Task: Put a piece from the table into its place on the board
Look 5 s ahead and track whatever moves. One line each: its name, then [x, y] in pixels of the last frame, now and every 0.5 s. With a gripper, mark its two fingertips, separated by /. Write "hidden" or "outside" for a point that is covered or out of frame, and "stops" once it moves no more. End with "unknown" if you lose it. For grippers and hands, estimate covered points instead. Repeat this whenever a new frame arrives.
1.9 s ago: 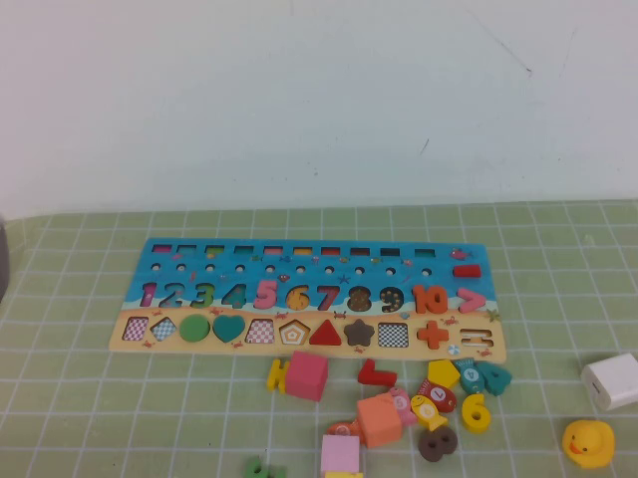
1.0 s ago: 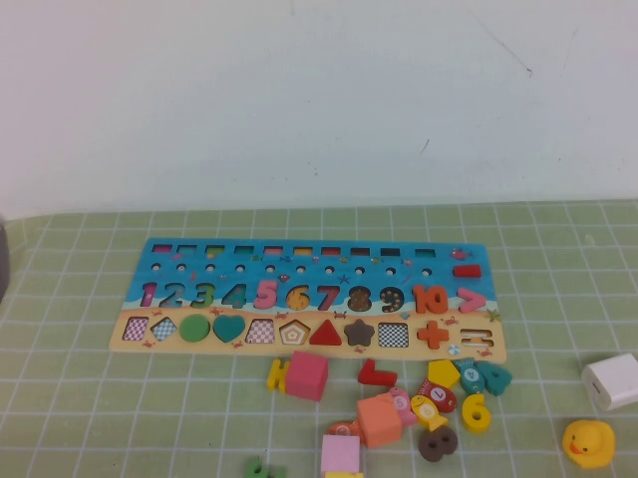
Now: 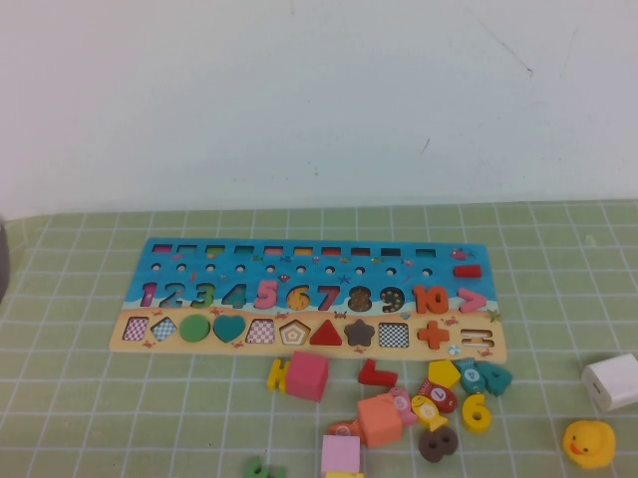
yellow number 6 piece: [476, 413] [476, 413] [476, 413] [476, 413] [476, 413] [476, 413] [476, 414] [476, 414] [477, 414] [481, 415] [441, 365]
robot's right gripper: outside outside outside [595, 385]/[595, 385] [491, 409]/[491, 409] [439, 410]/[476, 396] [457, 426]/[495, 415] [455, 406]/[492, 395] [466, 415]/[505, 404] [464, 426]/[499, 415] [445, 382]/[470, 373]

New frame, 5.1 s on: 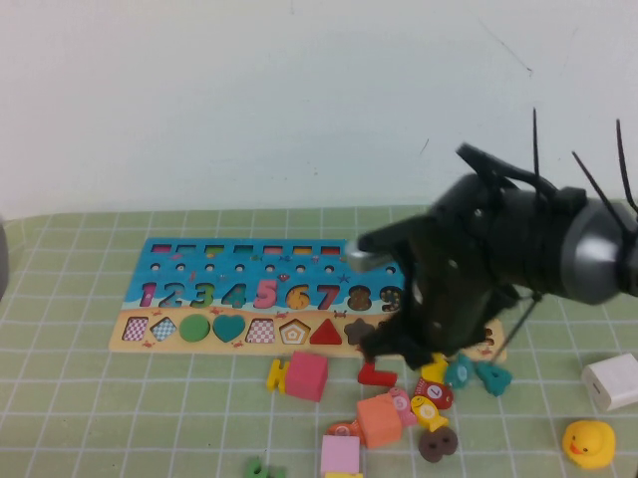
yellow number 6 piece: [433, 355] [372, 335] [312, 315] [299, 296] stops
teal fish piece: [459, 371] [465, 381] [471, 391] stops
robot's right gripper: [418, 361]/[443, 351] [331, 331]/[354, 322] [287, 312]/[310, 305] [286, 298]/[308, 295] [287, 287]/[310, 284] [288, 300]/[310, 297] [285, 303]/[310, 299] [281, 298]/[307, 294] [287, 234]/[288, 234] [238, 107]/[238, 107] outside

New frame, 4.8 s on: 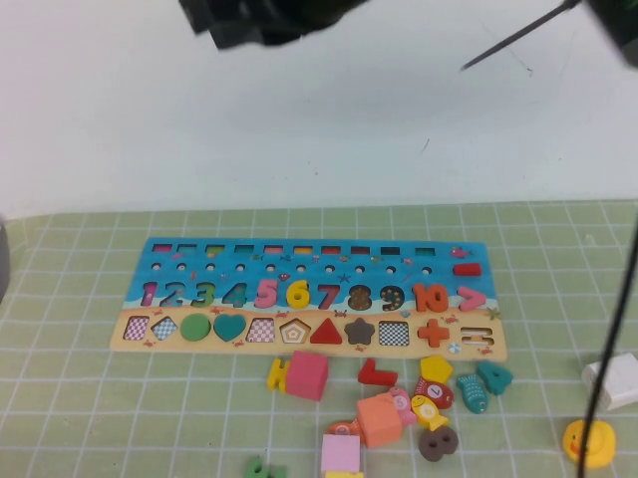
robot's right gripper: [214, 28]/[214, 28] outside outside outside outside outside outside outside outside outside outside

